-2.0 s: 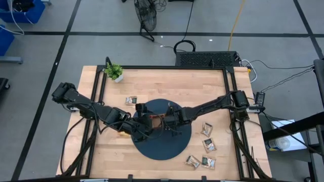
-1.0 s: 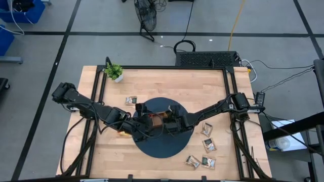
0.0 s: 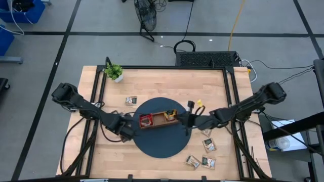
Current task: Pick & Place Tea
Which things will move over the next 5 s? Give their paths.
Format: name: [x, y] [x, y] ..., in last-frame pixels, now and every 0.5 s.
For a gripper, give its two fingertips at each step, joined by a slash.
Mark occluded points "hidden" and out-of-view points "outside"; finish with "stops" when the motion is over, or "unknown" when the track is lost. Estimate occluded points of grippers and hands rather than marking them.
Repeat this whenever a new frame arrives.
yellow tea packet: hidden hidden hidden hidden hidden hidden [146, 129] [156, 112] [160, 106] stops
robot's left gripper: [120, 121]/[126, 132] [111, 125]/[119, 134] [125, 136]/[131, 146] [127, 135]/[133, 145] [126, 135]/[133, 144] [127, 137]/[127, 138] [137, 136]/[137, 136] [158, 107]/[158, 107] [159, 100]/[159, 101] stops
robot's right gripper: [173, 115]/[173, 115] [175, 116]/[175, 116] [177, 116]/[177, 116] [177, 116]/[177, 116] [177, 116]/[177, 116] [177, 116]/[177, 116] [177, 116]/[177, 116] [168, 115]/[169, 111] [159, 114]/[160, 107] [160, 106]/[162, 102] [161, 106]/[162, 103]

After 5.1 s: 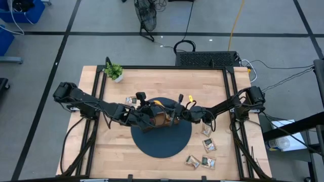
yellow tea packet: [157, 105] [162, 110] [166, 114] hidden hidden hidden hidden hidden [174, 115] stops
robot's left gripper: [157, 102]/[157, 102] [150, 105]/[151, 107] [142, 102]/[143, 104] [140, 103]/[141, 104] [139, 103]/[140, 104] [140, 102]/[141, 104] [140, 103]/[141, 104] [130, 97]/[132, 98] [118, 90]/[125, 94] [122, 96]/[129, 99] [126, 101]/[132, 104]
robot's right gripper: [161, 105]/[161, 104] [167, 103]/[167, 103] [174, 113]/[174, 113] [178, 116]/[178, 116] [176, 115]/[176, 115] [172, 116]/[172, 115] [168, 114]/[168, 110] [178, 111]/[179, 108] [180, 111]/[180, 108] [181, 112]/[182, 109] [180, 114]/[180, 111]

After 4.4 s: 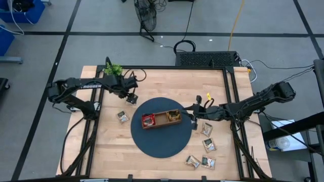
beige tea packet: [131, 101] [133, 101] [134, 101] [137, 100] [137, 98] [135, 96] [134, 93] [146, 94] [152, 96] stops
robot's left gripper: [123, 95]/[130, 99] [125, 102]/[132, 104] [127, 100]/[132, 105] [132, 98]/[133, 105] [134, 95]/[134, 102] [129, 93]/[129, 100] [130, 90]/[129, 96] [140, 91]/[140, 97] [148, 93]/[149, 99] stops
robot's right gripper: [181, 111]/[182, 109] [180, 114]/[181, 111] [180, 114]/[180, 111] [180, 113]/[180, 111] [180, 113]/[180, 111] [180, 113]/[180, 111] [180, 113]/[180, 110] [176, 108]/[177, 105] [165, 101]/[165, 98] [154, 104]/[154, 98] [154, 103]/[154, 100]

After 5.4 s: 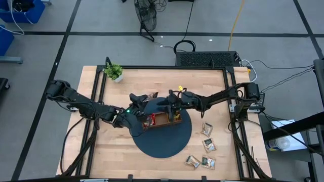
beige tea packet: [152, 97] [151, 99] [151, 100] [151, 101] [151, 101] [156, 104] hidden hidden hidden hidden hidden
robot's left gripper: [148, 95]/[148, 101] [147, 98]/[148, 103] [147, 99]/[148, 104] [147, 99]/[148, 104] [147, 99]/[148, 104] [143, 97]/[146, 103] [141, 95]/[146, 101] [146, 99]/[150, 107] [148, 103]/[151, 111] stops
robot's right gripper: [156, 107]/[156, 103] [157, 100]/[157, 97] [158, 101]/[157, 97] [154, 104]/[153, 100] [153, 101]/[153, 100] [158, 104]/[158, 104] [164, 107]/[164, 107] [162, 114]/[162, 114] [164, 115]/[164, 115] [161, 115]/[161, 114] [159, 113]/[159, 110]

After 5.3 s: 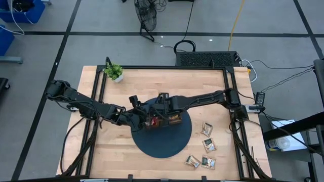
beige tea packet: hidden hidden hidden hidden hidden hidden [125, 112] [142, 105] [152, 103] stops
robot's left gripper: [149, 104]/[151, 112] [150, 111]/[151, 119] [128, 116]/[130, 123] [123, 117]/[125, 124] [121, 118]/[124, 125] [121, 119]/[123, 124] [123, 119]/[123, 119] [140, 107]/[140, 108] [148, 103]/[148, 103] [149, 103]/[149, 103] [151, 105]/[151, 105]
robot's right gripper: [159, 112]/[159, 106] [166, 112]/[166, 106] [174, 113]/[175, 108] [176, 114]/[176, 108] [175, 114]/[176, 108] [175, 114]/[176, 108] [175, 114]/[176, 108] [165, 106]/[166, 100] [159, 104]/[159, 100] [156, 105]/[156, 101] [156, 104]/[156, 101]

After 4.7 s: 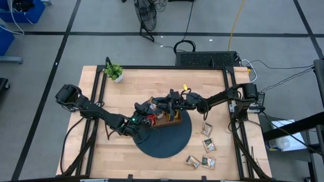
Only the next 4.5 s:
beige tea packet: [153, 104] [155, 106] [160, 114] [160, 116] [160, 117] hidden [160, 116] hidden hidden hidden
robot's left gripper: [150, 104]/[150, 104] [153, 107]/[153, 107] [148, 107]/[149, 115] [141, 102]/[143, 111] [139, 101]/[141, 108] stops
robot's right gripper: [156, 105]/[156, 100] [156, 102]/[156, 102] [159, 108]/[159, 108] [163, 116]/[163, 116] [159, 114]/[159, 114] [157, 116]/[158, 113] [156, 118]/[156, 116] [159, 120]/[159, 120] [161, 122]/[161, 122] [159, 118]/[159, 118]

